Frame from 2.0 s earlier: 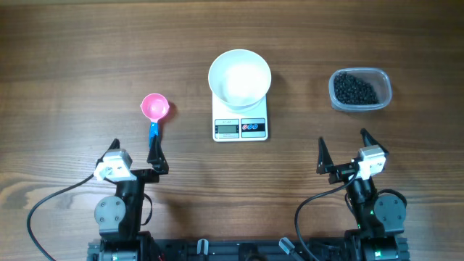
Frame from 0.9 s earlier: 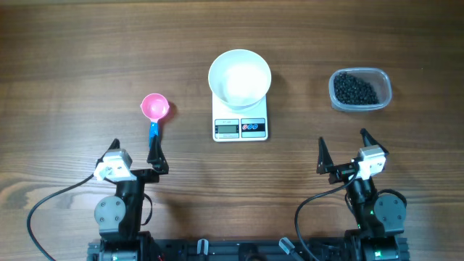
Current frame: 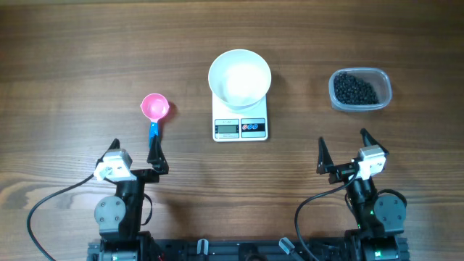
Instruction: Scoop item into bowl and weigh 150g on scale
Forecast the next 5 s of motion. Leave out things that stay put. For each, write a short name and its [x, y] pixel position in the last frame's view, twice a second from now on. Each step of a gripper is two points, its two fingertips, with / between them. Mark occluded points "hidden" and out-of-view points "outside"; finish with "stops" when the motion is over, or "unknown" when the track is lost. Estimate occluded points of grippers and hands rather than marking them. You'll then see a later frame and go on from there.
robot's left gripper: [119, 140]/[156, 137] [116, 136]/[153, 133] [94, 100]/[138, 94] [131, 110]/[155, 103] [152, 131]/[172, 129] [154, 126]/[169, 124] [154, 124]/[164, 122] [157, 124]/[164, 123] [147, 133]/[179, 129] [155, 130]/[175, 127] [158, 125]/[171, 122]

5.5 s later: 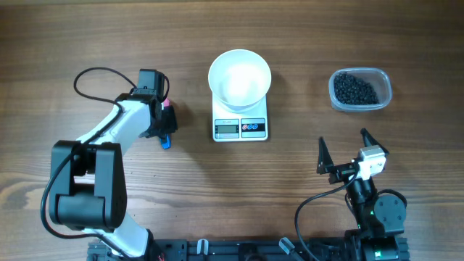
pink scoop with blue handle: [159, 118] [159, 118] [159, 119] [156, 112] [155, 93] [161, 77] [179, 72] [197, 66] [201, 66] stops
robot's left gripper: [159, 129]/[169, 127] [160, 127]/[167, 125] [160, 128]/[167, 126] [160, 130]/[165, 129] [158, 103]/[160, 99] [171, 86]/[172, 81] [180, 64]/[180, 59] [209, 73]/[209, 67] [214, 75]/[214, 69] [215, 75]/[215, 69] [218, 77]/[218, 71]
robot's right gripper: [322, 138]/[361, 130] [322, 138]/[361, 130] [322, 138]/[361, 130] [322, 138]/[361, 130] [322, 138]/[361, 130] [328, 131]/[371, 118] [308, 69]/[337, 64] [223, 81]/[243, 74] [209, 74]/[228, 72] [207, 82]/[223, 81] [212, 82]/[222, 81]

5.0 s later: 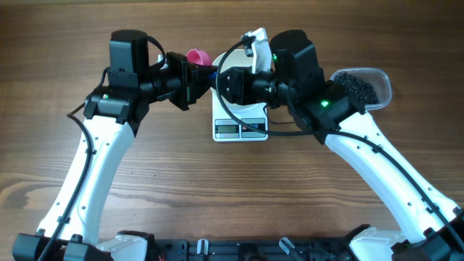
pink scoop with blue handle: [204, 66] [206, 67] [208, 69] [240, 73] [360, 70] [376, 77] [376, 79] [377, 82] stops
robot's left gripper: [218, 77]/[218, 71] [220, 78]/[220, 72] [222, 79]/[222, 73] [217, 90]/[226, 56] [198, 79]/[219, 57] [176, 85]/[204, 65] [175, 86]/[203, 66] [175, 87]/[203, 67] [175, 87]/[203, 67] [170, 89]/[200, 70] [170, 91]/[200, 72]
robot's right gripper: [212, 82]/[222, 81] [214, 80]/[221, 79] [218, 80]/[219, 80] [238, 73]/[239, 73] [367, 69]/[368, 69] [382, 75]/[383, 75] [382, 75]/[383, 75] [375, 72]/[390, 75] [386, 75]/[387, 75] [390, 75]/[392, 75] [382, 75]/[387, 75]

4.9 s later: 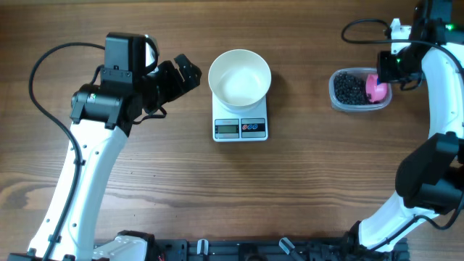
pink scoop with blue handle: [378, 86] [378, 85] [378, 85] [378, 85] [376, 86] [370, 86] [366, 86] stops
robot's left gripper: [170, 90]/[200, 71] [169, 91]/[200, 72] [169, 91]/[200, 72] [169, 91]/[200, 72] [169, 91]/[200, 72] [169, 91]/[200, 72] [170, 92]/[200, 73] [170, 92]/[200, 73] [170, 94]/[201, 76] [175, 95]/[207, 78] [174, 94]/[207, 78]
robot's right gripper: [384, 76]/[386, 75] [377, 76]/[392, 75] [376, 79]/[386, 79] [381, 76]/[382, 76] [373, 80]/[374, 80] [371, 79]/[372, 79] [365, 76]/[365, 76] [369, 75]/[370, 76] [368, 77]/[369, 77] [364, 74]/[371, 76] [353, 68]/[382, 77]

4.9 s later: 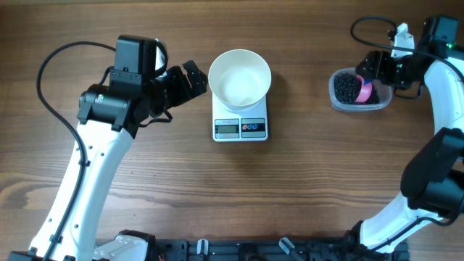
robot's left gripper: [174, 95]/[206, 78] [192, 72]/[193, 72] [245, 134]/[257, 142] [249, 130]/[272, 155] [248, 133]/[267, 160] [247, 131]/[265, 159] [247, 130]/[264, 158] [247, 130]/[264, 158] [246, 130]/[263, 157] [240, 125]/[259, 151] [250, 141]/[275, 167]
robot's right gripper: [356, 69]/[379, 76] [355, 63]/[384, 71] [356, 59]/[386, 67] stops

